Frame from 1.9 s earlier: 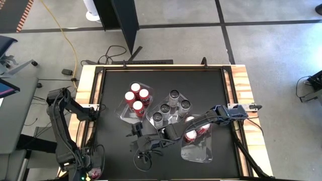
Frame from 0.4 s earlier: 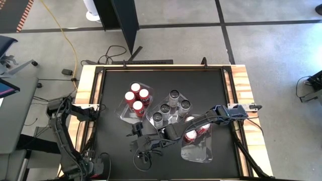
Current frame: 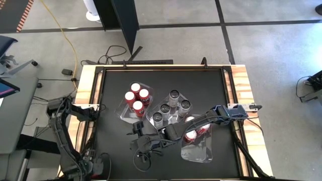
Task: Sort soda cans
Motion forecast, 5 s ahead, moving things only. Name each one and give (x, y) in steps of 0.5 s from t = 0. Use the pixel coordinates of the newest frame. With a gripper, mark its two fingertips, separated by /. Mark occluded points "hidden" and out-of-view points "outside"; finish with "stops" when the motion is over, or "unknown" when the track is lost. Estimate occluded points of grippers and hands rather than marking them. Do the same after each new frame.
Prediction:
red soda can: (96, 175) (100, 170) (111, 159) (115, 156) (120, 153) stops
red soda can: (190, 124) (190, 124) (190, 124) (190, 124) (190, 124) (190, 124) (188, 126) (185, 125) (183, 125) (181, 125) (179, 126)
red soda can: (202, 127) (202, 127) (202, 127) (202, 127) (202, 127) (202, 127) (201, 130) (197, 133) (194, 135) (191, 135) (188, 136)
red soda can: (190, 136) (190, 136) (190, 136) (190, 136) (190, 136) (190, 136) (188, 137) (180, 135) (176, 134) (173, 134) (171, 133)
clear plastic bin: (197, 139) (197, 139) (197, 139) (197, 139) (197, 139) (197, 139) (194, 141) (186, 142) (182, 142) (178, 141) (174, 141)
left gripper: (93, 180)/(99, 171) (97, 175)/(103, 166) (108, 164)/(114, 155) (112, 161)/(118, 152) (116, 158)/(123, 149) stops
right gripper: (130, 150)/(126, 135) (132, 147)/(129, 132) (140, 148)/(138, 134) (158, 155)/(157, 143) (175, 163)/(177, 152) (180, 163)/(183, 153) (168, 164)/(170, 156) (155, 155)/(156, 148) (152, 151)/(153, 145) (151, 149)/(152, 143) (150, 146)/(152, 141)

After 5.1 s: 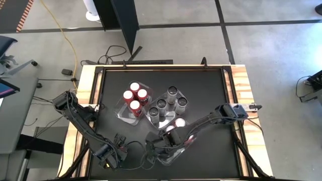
red soda can: (121, 152) (121, 152) (123, 152) (135, 150) (149, 147) (164, 144) (169, 143) stops
left gripper: (118, 157)/(125, 147) (118, 157)/(125, 147) (120, 157)/(126, 147) (133, 155)/(138, 145) (147, 152)/(152, 142) (162, 149)/(166, 139) (168, 148)/(171, 138) (169, 148)/(173, 138) (169, 149)/(173, 139) stops
right gripper: (150, 146)/(151, 141) (151, 149)/(152, 144) (153, 155)/(154, 151) (163, 158)/(164, 155) (175, 160)/(176, 157) (187, 162)/(187, 160) (192, 164)/(192, 162) stops

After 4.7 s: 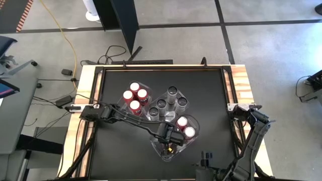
left gripper: (169, 150)/(172, 140) (167, 151)/(171, 139) (166, 151)/(171, 137) (160, 153)/(166, 134) (145, 148)/(147, 129) (130, 141)/(129, 126) (119, 133)/(118, 122) (114, 127)/(113, 118) stops
right gripper: (192, 165)/(192, 164) (192, 165)/(192, 164) (192, 165)/(192, 164) (188, 162)/(188, 161) (174, 157)/(175, 154) (162, 153)/(163, 148) (157, 151)/(158, 144) (159, 149)/(160, 142) (160, 149)/(161, 141) stops

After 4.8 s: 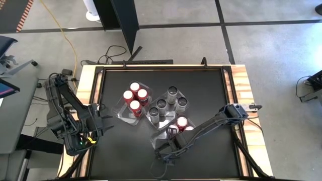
red soda can: (169, 144) (169, 144) (169, 144) (171, 144) (173, 143) (176, 143) stops
right gripper: (162, 149)/(163, 140) (162, 149)/(163, 140) (163, 149)/(164, 139) (164, 150)/(165, 141) (167, 152)/(168, 145) (170, 155)/(171, 149) (170, 162)/(171, 158) (169, 160)/(169, 156) (163, 167)/(163, 162) (159, 156)/(159, 153) (179, 140)/(178, 137)

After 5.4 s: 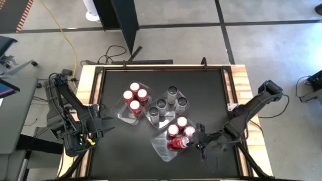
left gripper: (115, 127)/(114, 118) (115, 127)/(114, 118) (115, 127)/(114, 118) (115, 127)/(114, 118) (119, 130)/(119, 120) (141, 142)/(142, 130) (164, 145)/(167, 135) (165, 145)/(168, 137) (170, 144)/(173, 138) stops
right gripper: (187, 146)/(186, 143) (184, 144)/(183, 141) (181, 143)/(181, 140) (180, 142)/(180, 140) (183, 145)/(182, 141) (193, 151)/(192, 143) (192, 152)/(192, 143) (192, 153)/(191, 142) (190, 152)/(190, 142) (189, 152)/(190, 142) (184, 153)/(185, 142)

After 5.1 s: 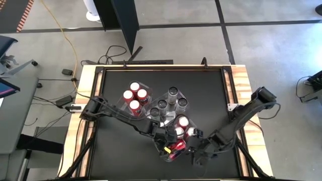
red soda can: (178, 134) (174, 131) (173, 131) (173, 131) (172, 131) (171, 131) (170, 132) (171, 131) stops
left gripper: (171, 144)/(174, 138) (166, 143)/(168, 137) (162, 143)/(164, 136) (158, 143)/(161, 134) (155, 143)/(157, 134) (156, 141)/(156, 134) stops
right gripper: (183, 153)/(184, 142) (175, 153)/(174, 142) (174, 153)/(172, 142) (173, 152)/(170, 141) (173, 153)/(169, 142) (172, 153)/(168, 142) (171, 153)/(168, 143) (172, 153)/(168, 143) (172, 152)/(169, 142) (171, 153)/(168, 142) (169, 153)/(166, 142)

